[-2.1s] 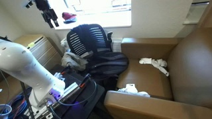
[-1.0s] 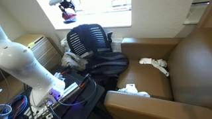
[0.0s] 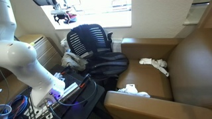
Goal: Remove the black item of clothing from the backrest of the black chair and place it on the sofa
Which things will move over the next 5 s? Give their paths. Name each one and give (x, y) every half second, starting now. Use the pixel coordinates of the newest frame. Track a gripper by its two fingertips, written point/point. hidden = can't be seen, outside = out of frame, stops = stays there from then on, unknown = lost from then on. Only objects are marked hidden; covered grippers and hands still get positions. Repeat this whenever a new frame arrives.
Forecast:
dark long-sleeved garment: (85, 35) (85, 35) (85, 35) (85, 35) (85, 35) (85, 35) (85, 35) (80, 30) (74, 21) (77, 17) (84, 13)
gripper: (68, 24)/(60, 24) (72, 24)/(65, 26) (73, 27)/(66, 28) (75, 28)/(68, 29) (75, 29)/(70, 30) (73, 29)/(72, 29) (72, 27)/(72, 27) (64, 7)/(64, 7) outside outside outside

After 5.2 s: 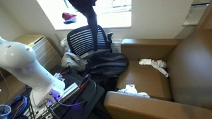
dark long-sleeved garment: (87, 12) (81, 12) (103, 11) (124, 13) (120, 15) (135, 20) (159, 27) (159, 37) (155, 47) (146, 60) (138, 71)
gripper: outside outside outside outside outside outside outside outside outside outside (153, 5)/(141, 6)

